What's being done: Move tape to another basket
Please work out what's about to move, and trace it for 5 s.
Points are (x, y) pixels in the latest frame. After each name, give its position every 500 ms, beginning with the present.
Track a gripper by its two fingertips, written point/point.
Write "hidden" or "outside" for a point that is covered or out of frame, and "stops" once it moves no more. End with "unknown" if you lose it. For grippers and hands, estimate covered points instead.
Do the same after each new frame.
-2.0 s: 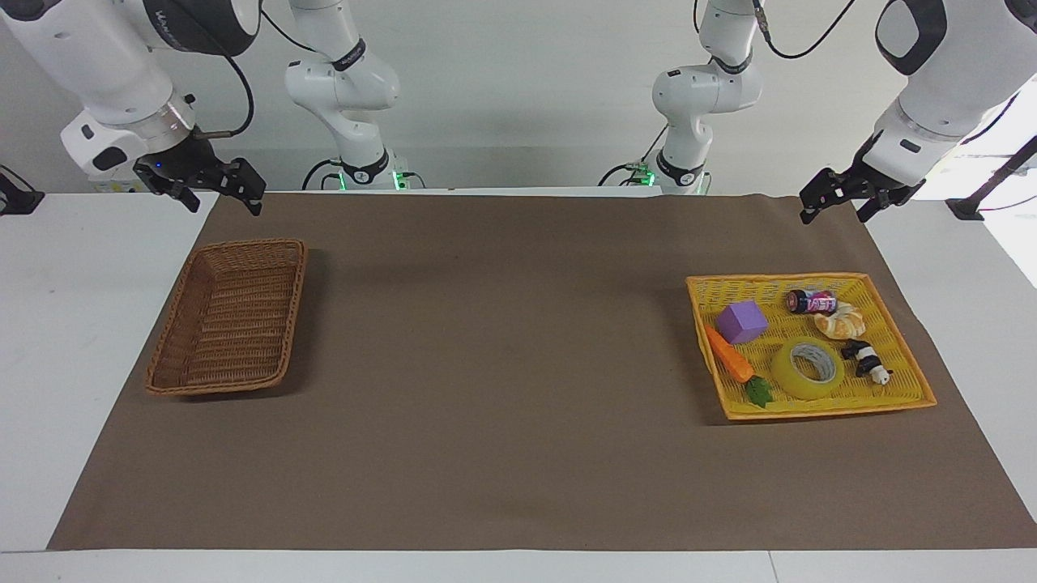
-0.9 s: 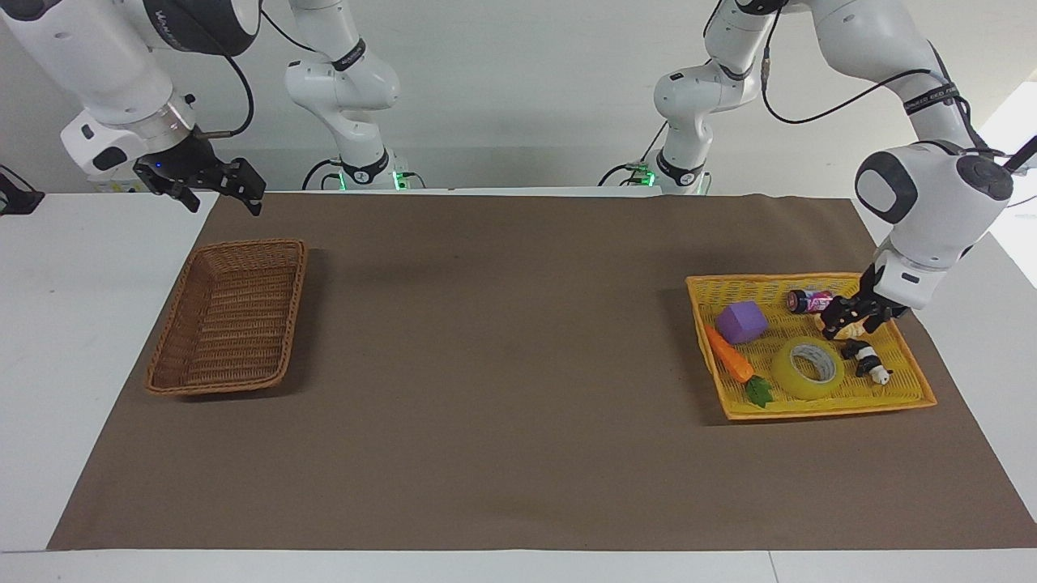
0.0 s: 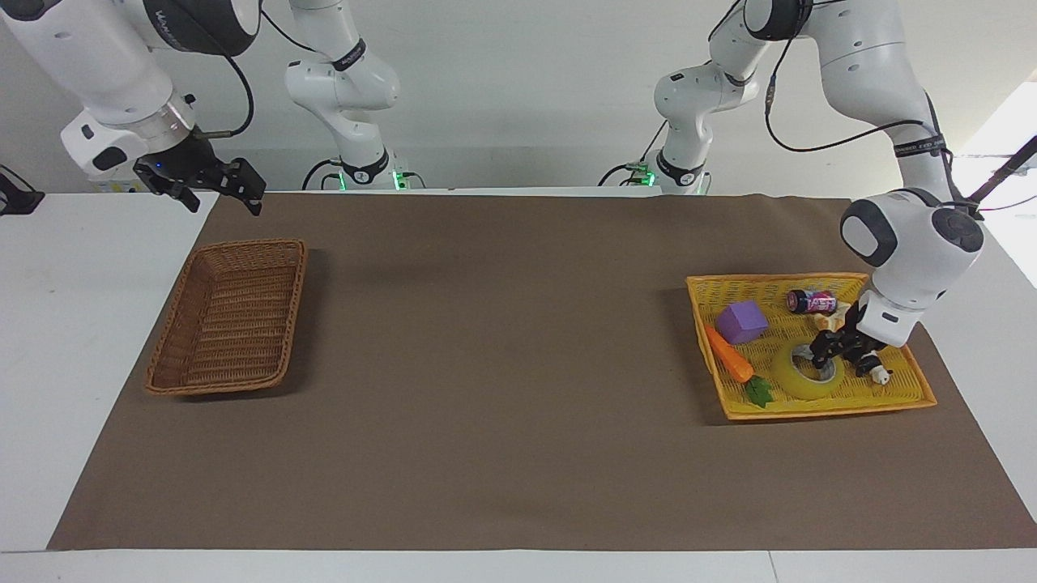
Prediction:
yellow tape roll: (807, 368) (808, 368) (812, 359) (678, 296) (608, 280) (612, 279) stops
robot's left gripper: (819, 368)/(850, 363) (822, 376)/(834, 374) (840, 364)/(850, 362) (687, 304)/(698, 302) (626, 291)/(637, 289) (630, 288)/(641, 287) stops
robot's right gripper: (198, 208)/(255, 211) (198, 208)/(255, 211) (198, 208)/(255, 211) (198, 208)/(255, 211) (199, 208)/(256, 210) (296, 235)/(335, 214) (455, 293)/(486, 268) (545, 293)/(573, 273) (570, 281)/(599, 262) (574, 285)/(602, 269) (587, 280)/(609, 268)

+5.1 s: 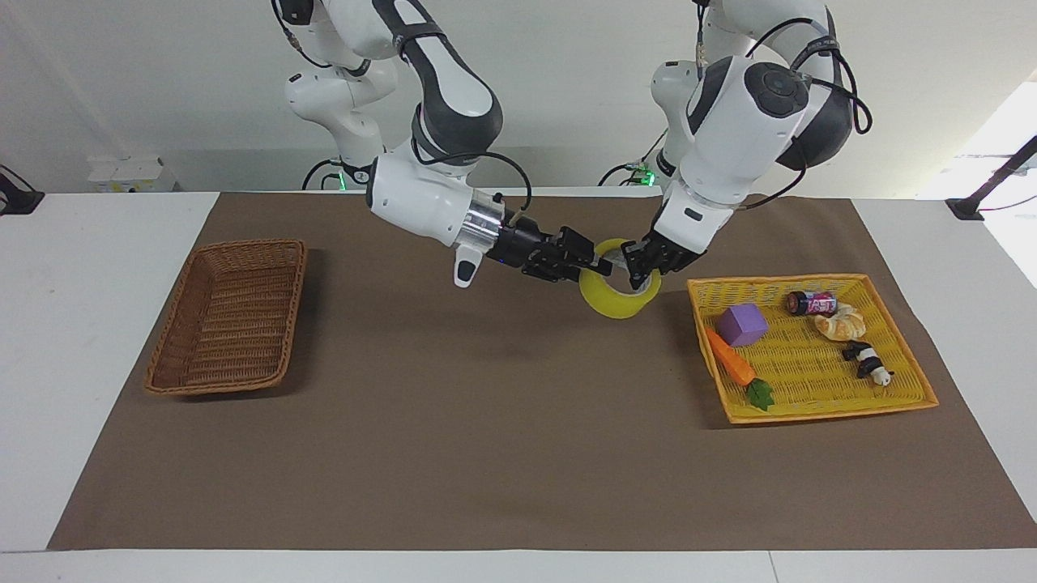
yellow tape roll: (619, 279) (615, 282) (603, 294) (473, 321) (309, 306) (236, 286) (247, 298) (250, 301) (243, 310) stops
robot's left gripper: (636, 286)/(647, 285) (636, 283)/(652, 282) (748, 269)/(794, 260) (931, 252)/(975, 242) (934, 249)/(978, 238) (861, 241)/(914, 235) (825, 248)/(880, 244) (823, 251)/(878, 247) (835, 233)/(892, 228) stops
robot's right gripper: (591, 280)/(608, 270) (590, 281)/(607, 272) (586, 284)/(603, 276) (460, 315)/(475, 304) (271, 295)/(283, 282) (219, 283)/(230, 269) (232, 296)/(244, 282) (233, 298)/(245, 284) (209, 312)/(238, 288) (169, 309)/(215, 282) (178, 257)/(233, 248)

